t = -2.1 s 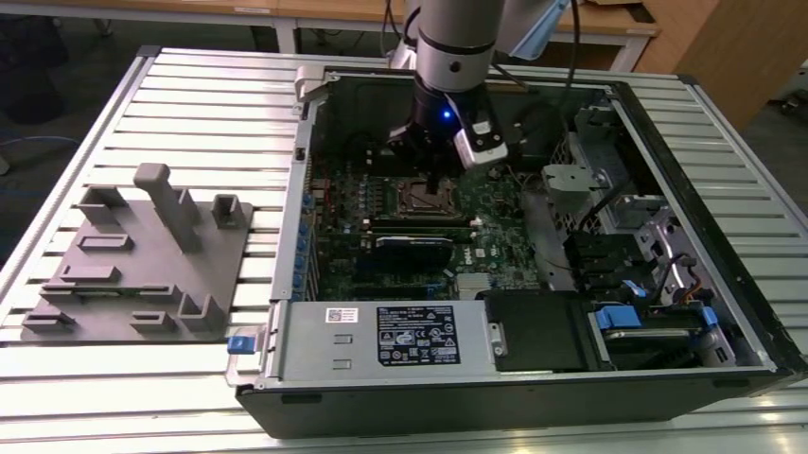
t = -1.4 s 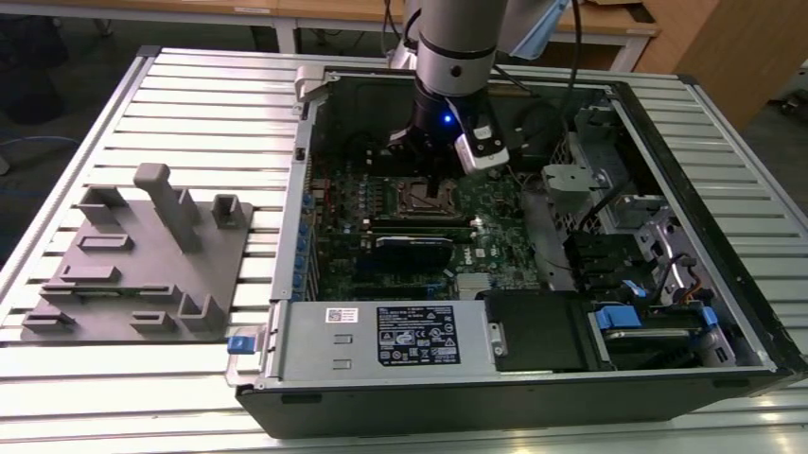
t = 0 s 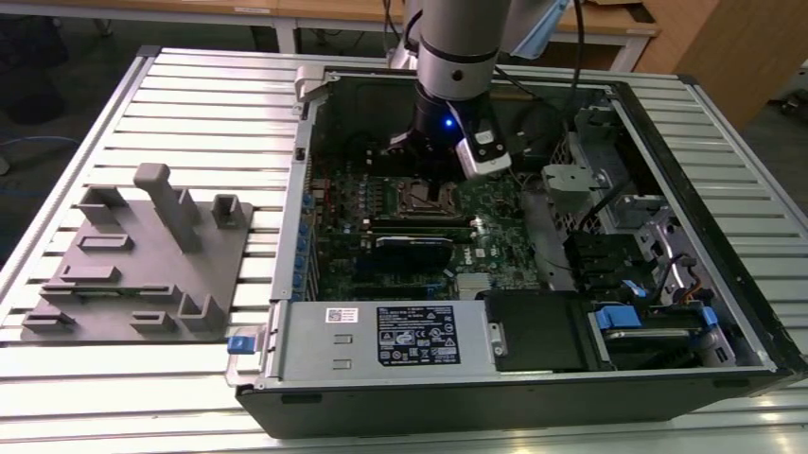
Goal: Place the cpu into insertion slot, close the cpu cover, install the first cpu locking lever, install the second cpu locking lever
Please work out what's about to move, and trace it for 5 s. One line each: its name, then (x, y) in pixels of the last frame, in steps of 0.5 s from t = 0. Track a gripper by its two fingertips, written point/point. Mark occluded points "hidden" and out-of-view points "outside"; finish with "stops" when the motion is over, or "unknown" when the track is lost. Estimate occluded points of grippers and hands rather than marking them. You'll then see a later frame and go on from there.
gripper: (433, 201)/(433, 201) (434, 205)/(434, 205) (434, 207)/(433, 207) (431, 209)/(431, 209) (426, 209)/(426, 209) (423, 210)/(423, 210) (423, 210)/(422, 210) (423, 210)/(422, 210) (422, 210)/(422, 210) (418, 211)/(418, 211) (413, 212)/(413, 212)

